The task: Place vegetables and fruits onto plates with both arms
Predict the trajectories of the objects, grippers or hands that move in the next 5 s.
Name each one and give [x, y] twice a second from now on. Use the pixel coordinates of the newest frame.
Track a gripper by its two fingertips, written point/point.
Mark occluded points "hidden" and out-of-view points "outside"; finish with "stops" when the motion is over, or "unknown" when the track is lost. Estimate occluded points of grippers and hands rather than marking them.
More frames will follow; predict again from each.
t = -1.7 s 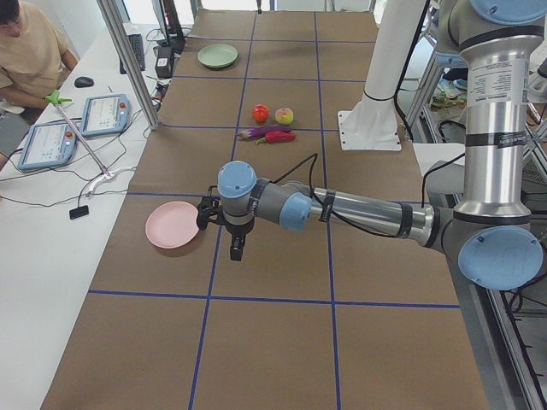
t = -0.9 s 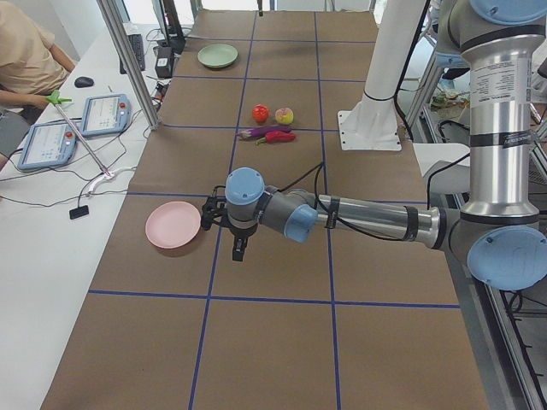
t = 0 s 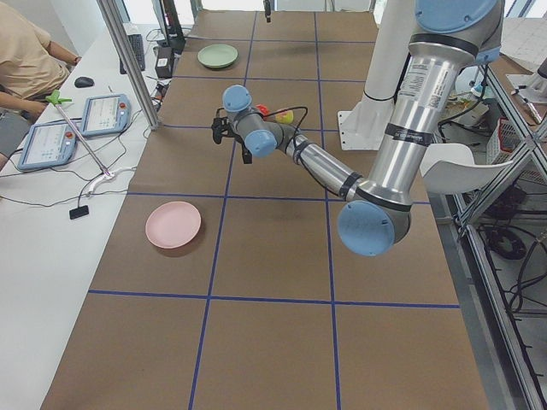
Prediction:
purple eggplant: hidden hidden hidden [263, 132] [263, 132] [263, 128] [261, 111] [232, 135] [200, 173] [172, 217] [168, 222]
robot's left gripper: [249, 164]/[249, 142] [260, 136]/[260, 121] [260, 131]/[260, 118] [257, 136]/[257, 123] [257, 138]/[258, 129] [258, 133]/[258, 128] [254, 115]/[254, 110] [228, 134]/[228, 129] [185, 183]/[184, 178] [166, 225]/[164, 219] [160, 235]/[158, 228]
robot's right gripper: [270, 23]/[269, 18] [273, 27]/[270, 22] [274, 29]/[271, 25] [275, 31]/[272, 26] [275, 32]/[273, 27] [275, 33]/[273, 28] [275, 33]/[273, 28] [275, 34]/[272, 29] [275, 38]/[271, 34] [271, 39]/[267, 35] [269, 41]/[266, 36]

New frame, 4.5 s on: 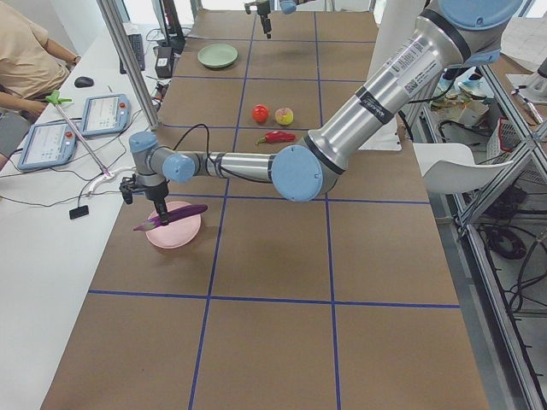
purple eggplant: [173, 216] [168, 222] [163, 227] stops
robot's left gripper: [167, 223]/[165, 217] [160, 235]/[158, 228] [157, 224]/[151, 208] [181, 182]/[176, 166] [217, 149]/[210, 134] [224, 145]/[217, 130] [225, 145]/[218, 130] stops
robot's right gripper: [271, 39]/[268, 35] [269, 41]/[266, 36] [267, 45]/[265, 40] [267, 60]/[268, 56] [268, 83]/[271, 79] [264, 101]/[269, 95] [260, 109]/[265, 102] [259, 112]/[265, 104] [258, 112]/[264, 105] [257, 114]/[263, 106] [257, 116]/[263, 109]

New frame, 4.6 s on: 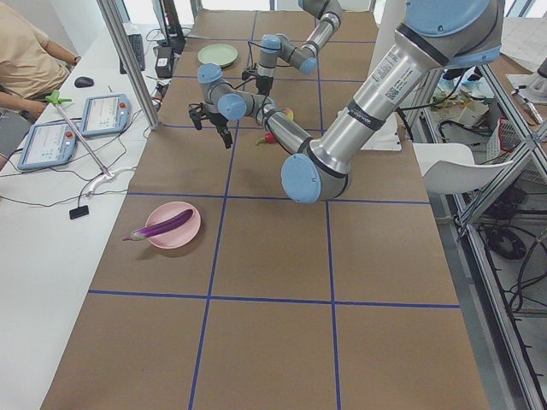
red chili pepper: [278, 138] [278, 138] [278, 138] [278, 138] [275, 136] [265, 131] [254, 126] [230, 145] [206, 180] [183, 217] [175, 230]
robot's left gripper: [228, 147]/[221, 133] [230, 146]/[223, 132] [247, 141]/[239, 127] [270, 143]/[264, 130] [282, 143]/[277, 132] [280, 139]/[278, 134] [260, 128]/[258, 123] [235, 147]/[234, 143] [208, 189]/[206, 184] [189, 223]/[185, 219] [178, 235]/[174, 231]
robot's right gripper: [257, 114]/[263, 107] [257, 116]/[262, 110] [253, 110]/[259, 105] [230, 81]/[238, 76] [216, 62]/[223, 56] [214, 55]/[221, 49] [216, 52]/[222, 45] [218, 54]/[225, 45] [216, 52]/[223, 44] [219, 51]/[227, 45] [221, 55]/[229, 49]

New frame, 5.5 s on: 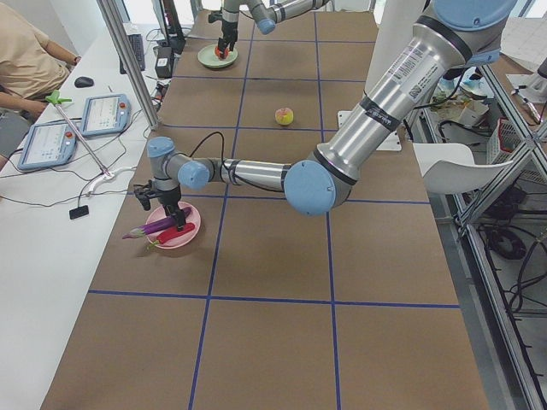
yellow-pink peach: [284, 116] [284, 116] [284, 116] [284, 116] [284, 116] [284, 116] [283, 116] [279, 113] [261, 93] [243, 74] [229, 64]
robot's left gripper: [180, 229]/[170, 215] [183, 202]/[173, 186] [189, 191]/[180, 175] [190, 191]/[180, 174] [190, 188]/[181, 171] [192, 188]/[183, 171] [192, 188]/[183, 171] [193, 187]/[183, 170] [194, 184]/[185, 167] [202, 177]/[192, 161] [213, 170]/[203, 154]
robot's right gripper: [224, 59]/[233, 53] [249, 73]/[258, 68] [278, 94]/[286, 87] [286, 108]/[296, 101] [283, 113]/[294, 108] [282, 116]/[293, 110] [282, 118]/[292, 112] [280, 115]/[289, 111] [270, 103]/[279, 100] [239, 74]/[248, 69] [215, 58]/[222, 51]

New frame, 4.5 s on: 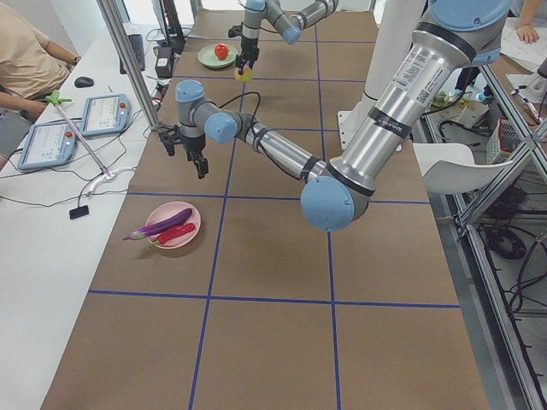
yellow-pink peach: [244, 74] [230, 65] [216, 55] [210, 53] stops
robot's left gripper: [201, 177]/[192, 161] [212, 170]/[202, 155] [217, 169]/[207, 154] [218, 170]/[209, 155] [219, 169]/[209, 154] [223, 178]/[219, 161] [229, 207]/[232, 186] [241, 240]/[245, 216] [256, 259]/[258, 233] [255, 257]/[255, 229] [253, 258]/[252, 229]
robot's right gripper: [242, 75]/[251, 71] [216, 58]/[223, 52] [209, 53]/[216, 46] [207, 54]/[216, 45] [205, 50]/[214, 41] [217, 35]/[223, 28] [240, 22]/[244, 16] [252, 8]/[254, 2] [256, 10]/[258, 4] [259, 15]/[260, 8] [258, 14]/[258, 8]

